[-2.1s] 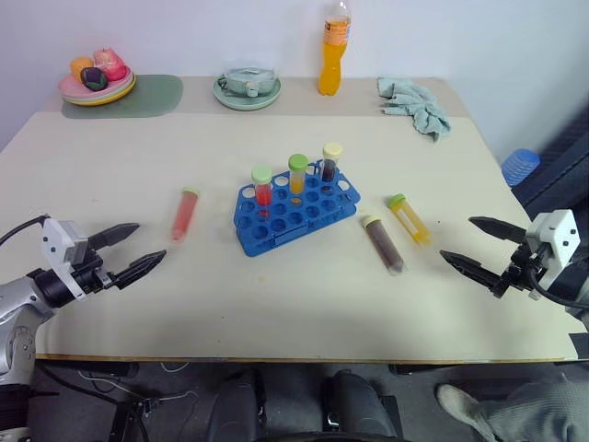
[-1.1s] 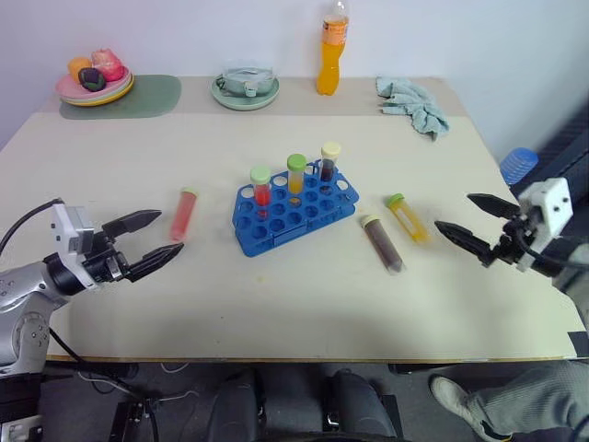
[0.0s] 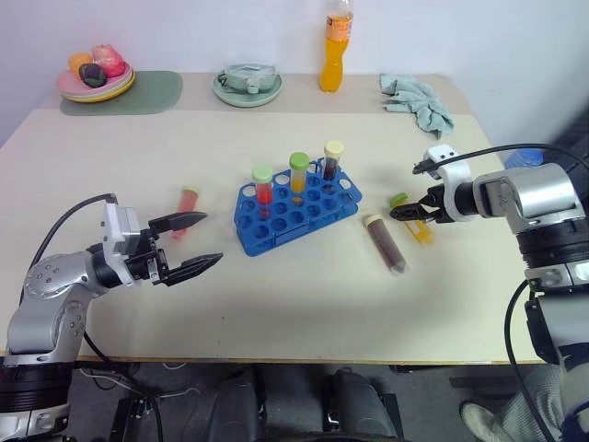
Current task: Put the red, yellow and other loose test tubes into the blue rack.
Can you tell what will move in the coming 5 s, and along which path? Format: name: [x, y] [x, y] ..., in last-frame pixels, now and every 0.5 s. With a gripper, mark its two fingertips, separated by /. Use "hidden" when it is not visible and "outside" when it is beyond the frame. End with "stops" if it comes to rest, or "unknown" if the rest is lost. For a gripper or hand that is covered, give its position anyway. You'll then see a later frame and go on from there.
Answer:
yellow test tube with green cap: [410, 219] [410, 219] [410, 219] [407, 216] [401, 214] [397, 224] [398, 224] [396, 224] [395, 224] hidden [395, 224]
brown test tube with cream cap: [384, 244] [384, 244] [384, 244] [384, 244] [384, 244] [379, 246] [361, 253] [357, 254] [356, 254] [356, 254] [347, 242]
left gripper: [207, 215]/[223, 254] [206, 218]/[223, 258] [200, 222]/[218, 262] [199, 222]/[217, 261] [197, 220]/[215, 259] [197, 220]/[215, 260] [199, 226]/[216, 265] [200, 223]/[218, 262] stops
right gripper: [419, 203]/[389, 214] [421, 205]/[394, 217] [414, 206]/[394, 215] [409, 204]/[390, 213] [403, 200]/[384, 209] [398, 209]/[378, 220] [391, 204]/[367, 218] [370, 224]/[345, 239] [361, 232]/[336, 248] [358, 237]/[334, 253] [343, 226]/[329, 239]

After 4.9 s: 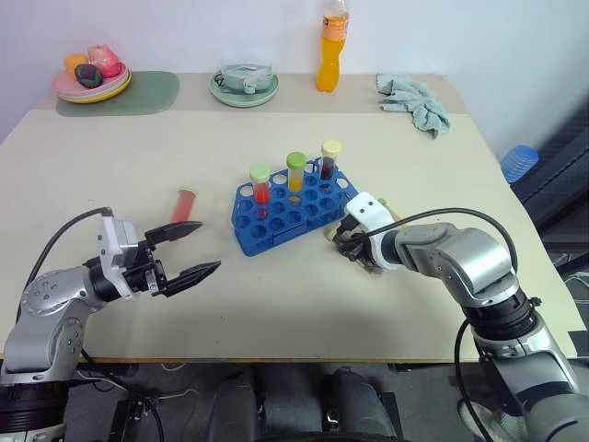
brown test tube with cream cap: [354, 251] [327, 203] [338, 156] [344, 171] [344, 172] [342, 173] [339, 178] [339, 182] stops
left gripper: [202, 223]/[221, 262] [202, 221]/[221, 260] [198, 221]/[217, 259] [197, 222]/[216, 259] [198, 218]/[218, 256] [201, 213]/[222, 249] [209, 205]/[231, 239] [227, 200]/[248, 235] [243, 196]/[263, 232] [246, 204]/[260, 241] [236, 220]/[251, 258]
right gripper: [351, 234]/[336, 245] [326, 188]/[311, 203] [348, 139]/[325, 142] [354, 157]/[333, 158] [354, 158]/[333, 160] [352, 161]/[331, 161] [354, 163]/[329, 169] [375, 160]/[345, 178] [400, 178]/[369, 203] [410, 192]/[381, 210] [397, 212]/[372, 227]

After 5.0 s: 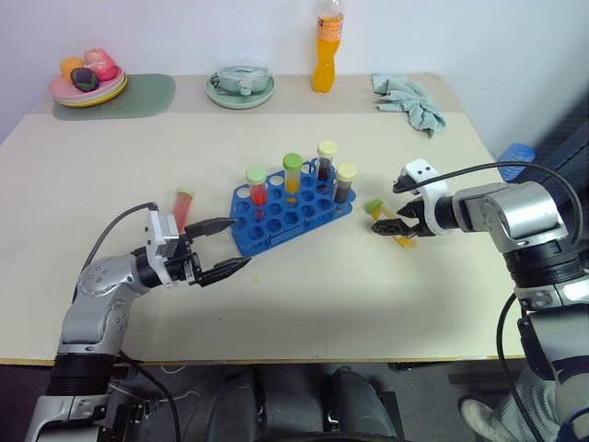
yellow test tube with green cap: [390, 225] [389, 224] [380, 218] [331, 187] [317, 174] [313, 180] [309, 184] [304, 187] [302, 191] [306, 199] [307, 199]
left gripper: [236, 220]/[251, 258] [234, 226]/[246, 267] [232, 228]/[244, 269] [226, 220]/[242, 257] [226, 216]/[244, 252] [223, 214]/[241, 251] [221, 214]/[241, 250] [222, 214]/[241, 250] [223, 212]/[242, 249] [216, 206]/[238, 240] [185, 190]/[204, 218]
right gripper: [397, 212]/[372, 227] [390, 212]/[373, 223] [380, 205]/[366, 216] [336, 171]/[316, 183] [324, 159]/[301, 166] [320, 167]/[298, 171] [317, 172]/[296, 176] [313, 176]/[291, 179] [310, 175]/[287, 182] [315, 168]/[285, 194] [342, 172]/[314, 207]

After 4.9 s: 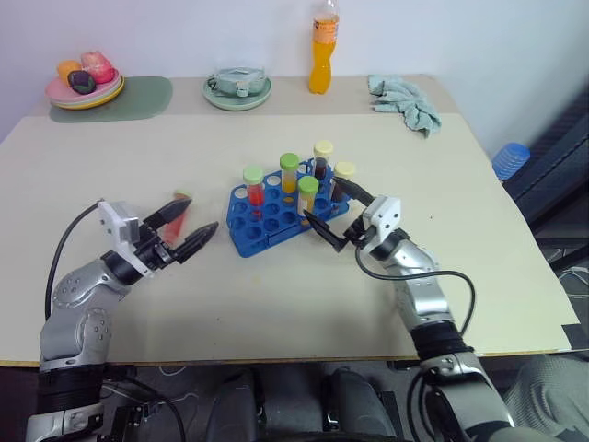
red test tube with pale green cap: [178, 217] [178, 217] [183, 213] [183, 213] [183, 213] [183, 213] [184, 215] [197, 156] [231, 161] [264, 184] [270, 196]
left gripper: [191, 199]/[218, 223] [161, 156]/[147, 196] [208, 166]/[182, 183] [205, 179]/[177, 190] [202, 189]/[171, 196] [197, 198]/[174, 200] [195, 200]/[174, 203] [196, 140]/[201, 141] [225, 145]/[239, 149] [256, 167]/[274, 176] [263, 180]/[280, 190]
right gripper: [333, 178]/[304, 210] [376, 150]/[353, 197] [357, 121]/[339, 178] [353, 125]/[335, 179] [351, 127]/[331, 179] [352, 133]/[330, 183] [347, 140]/[330, 194] [343, 176]/[333, 230] [370, 200]/[352, 245] [399, 217]/[370, 252] [403, 236]/[373, 269]

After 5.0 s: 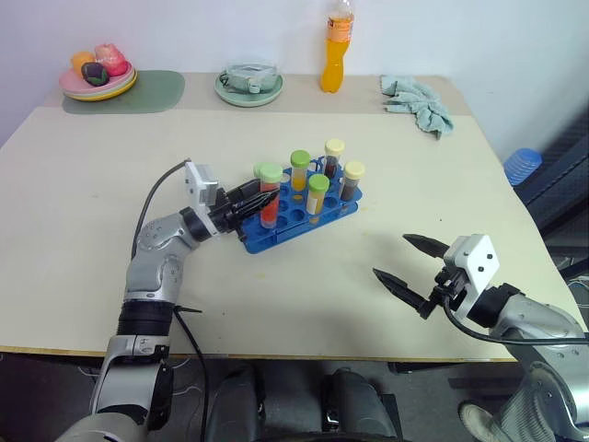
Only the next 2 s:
red test tube with pale green cap: [270, 196] [281, 197] [283, 206] [279, 211] [279, 211]
left gripper: [263, 180]/[280, 190] [274, 181]/[292, 192] [279, 187]/[298, 203] [269, 183]/[294, 216] [234, 200]/[259, 231]
right gripper: [403, 236]/[373, 269] [400, 232]/[370, 266] [399, 228]/[368, 261] [397, 223]/[366, 257] [398, 222]/[369, 255]

